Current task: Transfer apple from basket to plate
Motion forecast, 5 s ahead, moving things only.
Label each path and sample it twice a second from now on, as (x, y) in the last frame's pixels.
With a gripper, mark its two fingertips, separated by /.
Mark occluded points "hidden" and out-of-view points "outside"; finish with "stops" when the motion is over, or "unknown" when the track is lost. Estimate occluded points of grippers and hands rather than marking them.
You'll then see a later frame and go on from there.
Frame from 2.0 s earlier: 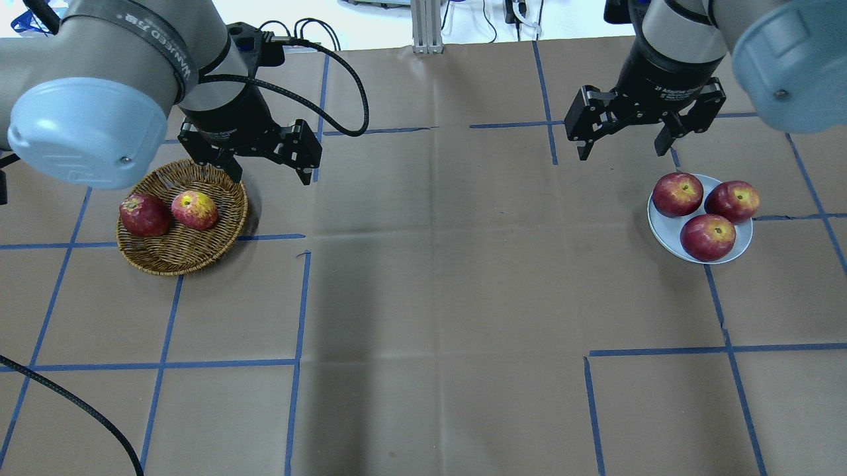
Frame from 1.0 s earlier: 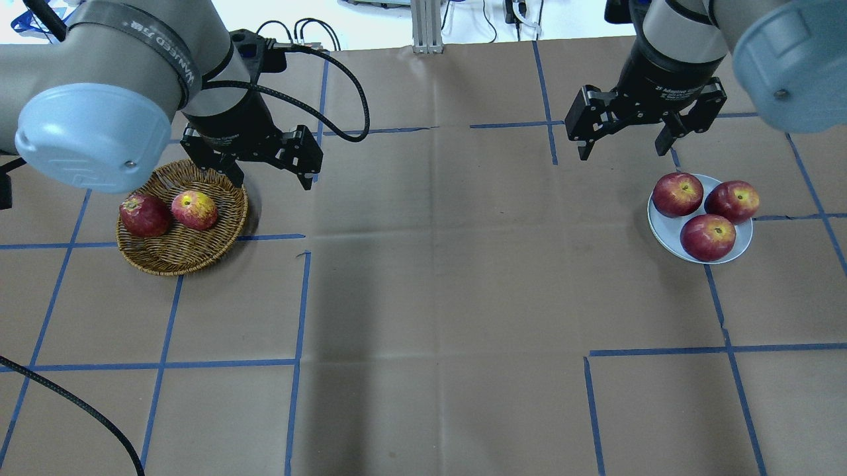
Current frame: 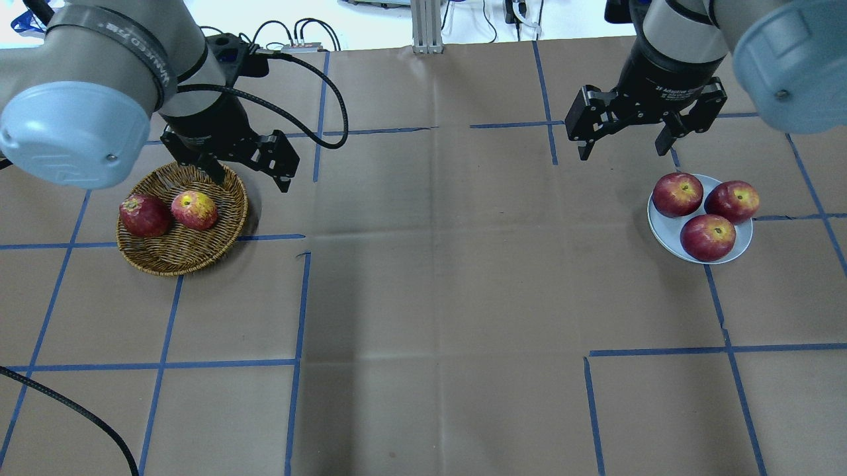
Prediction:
red-yellow apple: (195, 210) (195, 210) (195, 210) (195, 210) (195, 210) (195, 210) (195, 209) (207, 198) (273, 190) (371, 200) (419, 214)
robot's left gripper: (224, 179)/(283, 186) (177, 167)/(223, 185) (166, 164)/(200, 188) (165, 180)/(193, 203) (170, 181)/(196, 205) (178, 191)/(203, 213) (184, 203)/(208, 224) (192, 194)/(210, 207) (262, 180)/(287, 189) (361, 199)/(389, 203) (413, 214)/(440, 217)

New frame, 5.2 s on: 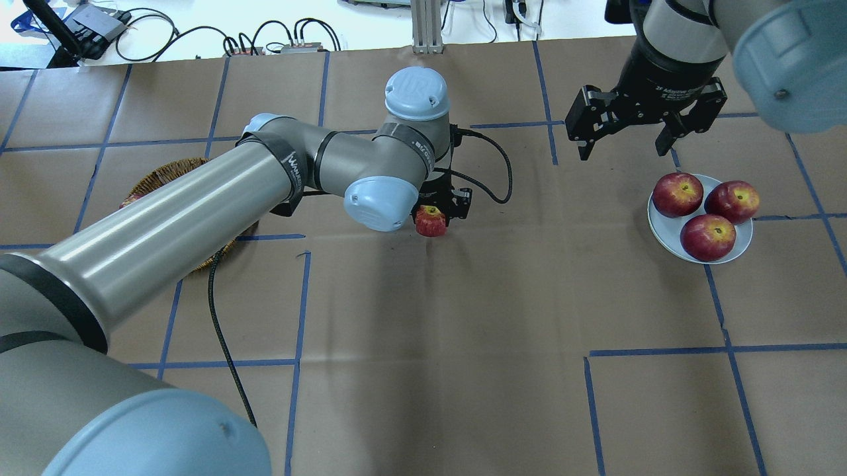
robot's left gripper: (417, 218)/(444, 221) (421, 220)/(449, 224) (411, 212)/(457, 217) (361, 183)/(413, 189) (261, 180)/(324, 183) (226, 186)/(297, 187) (225, 185)/(296, 187) (225, 186)/(295, 190) (216, 192)/(284, 194) (206, 193)/(274, 193) (209, 194)/(276, 194)
robot's right gripper: (585, 153)/(656, 149) (585, 153)/(656, 149) (585, 153)/(656, 149) (585, 153)/(656, 149) (583, 154)/(653, 150) (523, 154)/(590, 152) (428, 161)/(487, 161) (407, 186)/(459, 186) (410, 207)/(458, 207) (414, 223)/(458, 223) (422, 218)/(451, 218)

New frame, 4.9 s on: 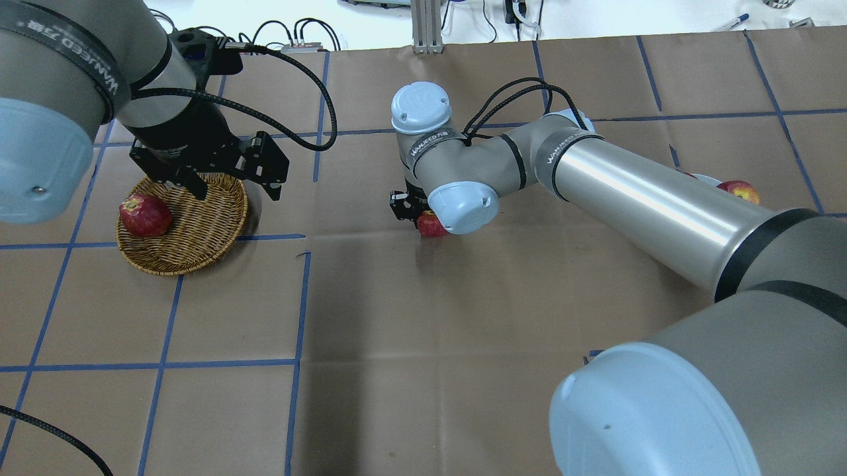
red-yellow apple: (434, 219) (466, 179) (589, 155) (724, 173) (737, 183) (731, 186) (727, 191) stops
robot's right gripper: (420, 221)/(452, 221) (442, 184)/(473, 184) (568, 160)/(601, 156) (702, 181)/(733, 173) (714, 190)/(743, 182) (710, 192)/(738, 184) (705, 195)/(736, 187) (704, 186)/(750, 173) (693, 158)/(745, 142) (619, 165)/(682, 155) (570, 182)/(636, 174)

